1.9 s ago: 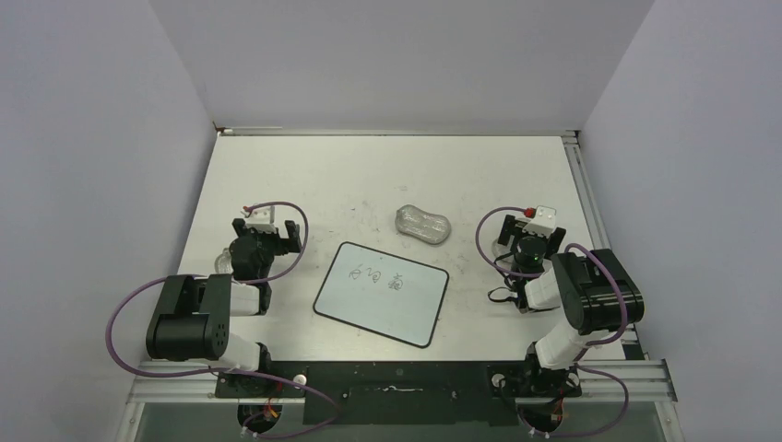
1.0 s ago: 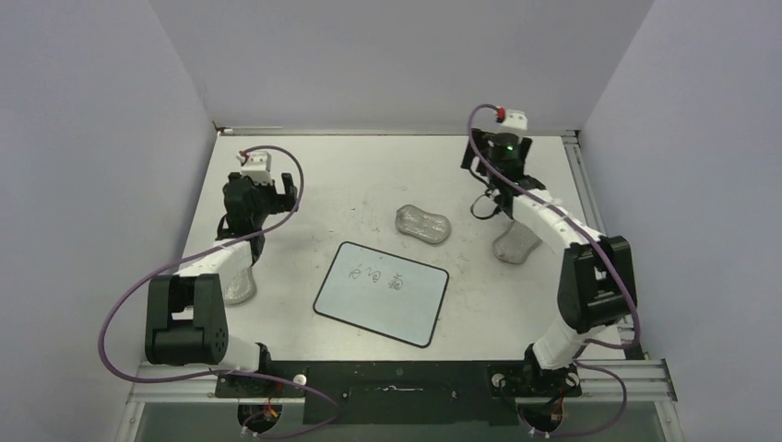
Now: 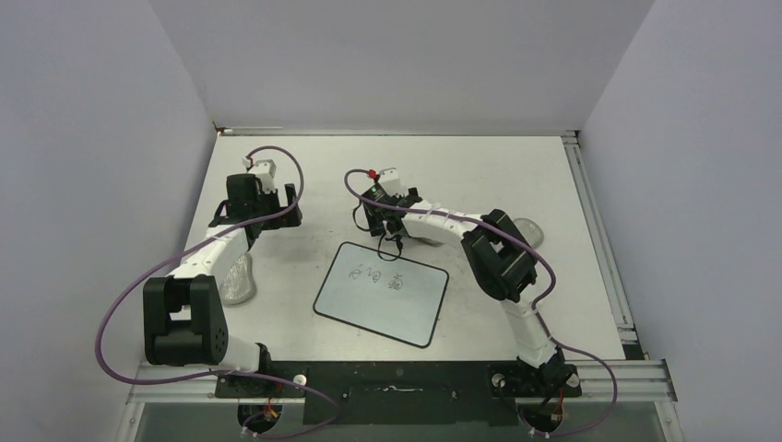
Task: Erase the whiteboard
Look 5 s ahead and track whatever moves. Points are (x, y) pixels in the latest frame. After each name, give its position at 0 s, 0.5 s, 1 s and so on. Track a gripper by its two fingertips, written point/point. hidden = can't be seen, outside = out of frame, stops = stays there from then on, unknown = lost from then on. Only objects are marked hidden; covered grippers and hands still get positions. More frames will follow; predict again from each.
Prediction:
grey sponge: (420, 227) (423, 226) (440, 242) (458, 272) (427, 279) (404, 282) (404, 284) (410, 299) (392, 296) (381, 265) (413, 276)
robot's left gripper: (268, 217)/(301, 214) (269, 221)/(301, 219) (274, 228)/(305, 226) (302, 247)/(329, 253) (328, 252)/(337, 255) (336, 249)/(340, 251) (337, 248)/(342, 250) (324, 257)/(335, 261) (327, 262)/(332, 264) (331, 261)/(332, 261) (334, 261)/(335, 262)
robot's right gripper: (384, 226)/(414, 219) (397, 219)/(406, 218) (407, 223)/(409, 223) (437, 270)/(440, 270) (413, 292)/(416, 292) (360, 272)/(363, 272) (373, 272)/(376, 272) (392, 307)/(394, 306) (372, 299)/(374, 299) (350, 255)/(353, 255) (392, 276)/(394, 276)

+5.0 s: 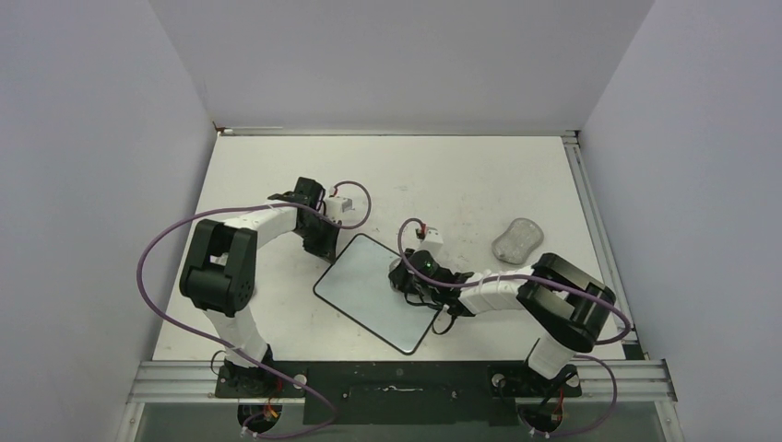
grey sponge: (415, 277) (392, 262) (417, 275) (410, 264) (387, 242) (425, 284) (386, 288) (426, 322) (371, 298) (405, 329) (398, 321)
robot's right gripper: (391, 276)/(393, 276) (376, 260)/(378, 260) (422, 290)/(424, 290) (382, 258)/(384, 258) (361, 240)/(363, 240) (404, 288)/(406, 288) (355, 286)/(357, 285) (411, 331)/(413, 331) (345, 301)/(347, 301) (385, 333)/(387, 333) (371, 322)/(373, 322)

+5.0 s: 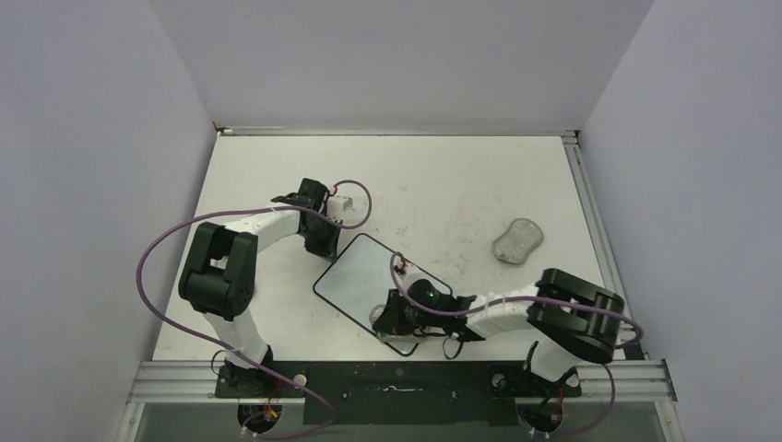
black-framed whiteboard: (384, 292) (384, 292) (387, 295) (389, 295) (390, 295) (391, 282) (388, 278) (387, 278) (381, 278) (366, 277) (357, 263)
grey sponge: (397, 324) (418, 273) (485, 284) stops
robot's left gripper: (335, 260)/(336, 261) (335, 260)/(336, 261) (340, 260)/(341, 260) (336, 239)/(352, 255) (325, 297)/(331, 326) (332, 258)/(342, 284) (330, 244)/(348, 265) (324, 268)/(334, 278) (329, 265)/(336, 273) (319, 265)/(325, 272) (326, 270)/(331, 274)
robot's right gripper: (375, 325)/(377, 325) (397, 276)/(399, 276) (461, 271)/(466, 273) (417, 256)/(449, 256) (404, 266)/(434, 265) (405, 268)/(431, 271) (409, 273)/(438, 277) (408, 264)/(439, 267) (391, 259)/(419, 266) (384, 253)/(406, 265) (374, 226)/(379, 235)

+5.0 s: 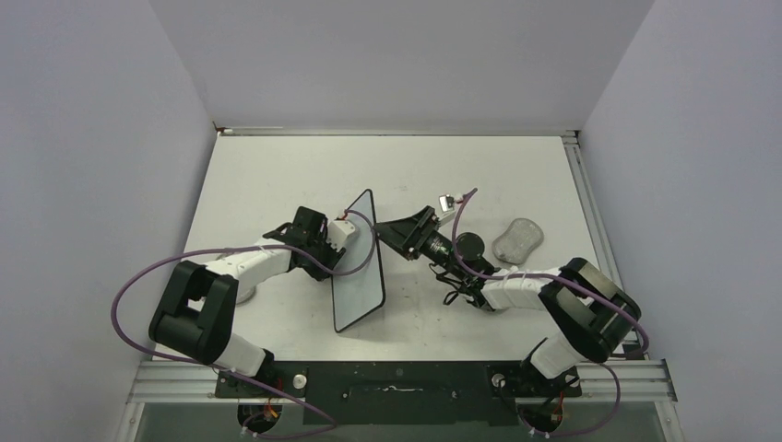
black-framed whiteboard: (357, 261) (359, 266) (362, 268) (385, 246) (393, 254) (390, 265) (387, 277) (386, 280) (386, 280) (383, 278) (359, 273)
robot's left gripper: (327, 270)/(331, 274) (331, 271)/(334, 274) (328, 267)/(331, 269) (322, 232)/(331, 236) (300, 219)/(312, 220) (283, 219)/(295, 219) (284, 221)/(296, 220) (310, 240)/(322, 242) (320, 258)/(331, 260) (330, 248)/(341, 251) (350, 225)/(361, 228)
robot's right gripper: (374, 226)/(379, 235) (373, 242)/(377, 252) (379, 256)/(380, 257) (392, 236)/(395, 237) (377, 239)/(380, 237) (367, 258)/(370, 256) (326, 282)/(358, 268) (429, 254)/(464, 260) (408, 283)/(443, 284) (404, 298)/(438, 298) (343, 322)/(375, 313)

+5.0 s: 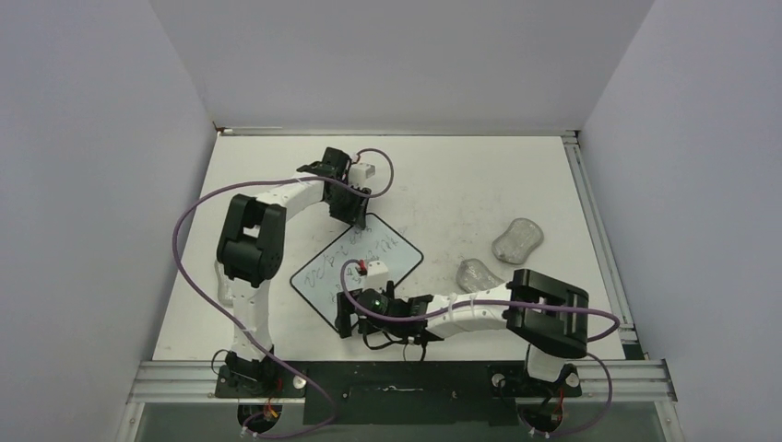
black-framed whiteboard: (357, 272) (347, 266) (347, 266) (347, 266) (350, 269) (366, 277) (373, 280) stops
grey sponge: (485, 286) (485, 286) (485, 286) (485, 286) (485, 286) (485, 286) (485, 286) (485, 286) (480, 281) (459, 268) (433, 258)
robot's left gripper: (355, 225)/(365, 228) (374, 248)/(383, 251) (284, 207)/(298, 208) (278, 256)/(287, 255) (290, 256)/(299, 257) (316, 259)/(324, 260) (314, 258)/(322, 259) (305, 256)/(313, 257) (305, 256)/(313, 257) (306, 258)/(310, 258) (313, 255)/(317, 255)
robot's right gripper: (337, 322)/(369, 313) (327, 312)/(357, 302) (375, 269)/(407, 264) (361, 218)/(392, 212) (358, 227)/(387, 223) (389, 238)/(420, 236) (435, 250)/(470, 256) (448, 268)/(481, 273) (463, 269)/(469, 270) (433, 255)/(436, 255) (408, 252)/(411, 252)

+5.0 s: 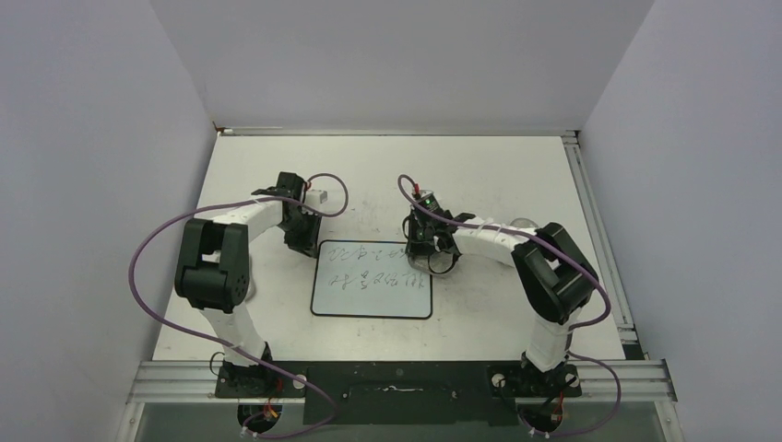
grey sponge: (431, 258) (363, 253) (414, 259) (374, 261) (375, 265) (424, 270) (403, 277) (396, 277) (423, 293) (371, 291) (408, 300)
robot's left gripper: (313, 255)/(317, 255) (313, 254)/(317, 254) (315, 253)/(319, 254) (322, 254)/(325, 255) (315, 250)/(319, 250) (322, 257)/(325, 258) (324, 258)/(327, 259) (316, 255)/(326, 256) (329, 263)/(333, 264) stops
robot's right gripper: (407, 252)/(409, 252) (339, 250)/(342, 250) (399, 244)/(401, 244) (351, 259)/(353, 259) (350, 253)/(352, 253) (417, 278)/(420, 279) (362, 274)/(365, 274) (377, 257)/(379, 257) (410, 297)/(413, 297) (335, 290)/(337, 290) (386, 302)/(388, 302)

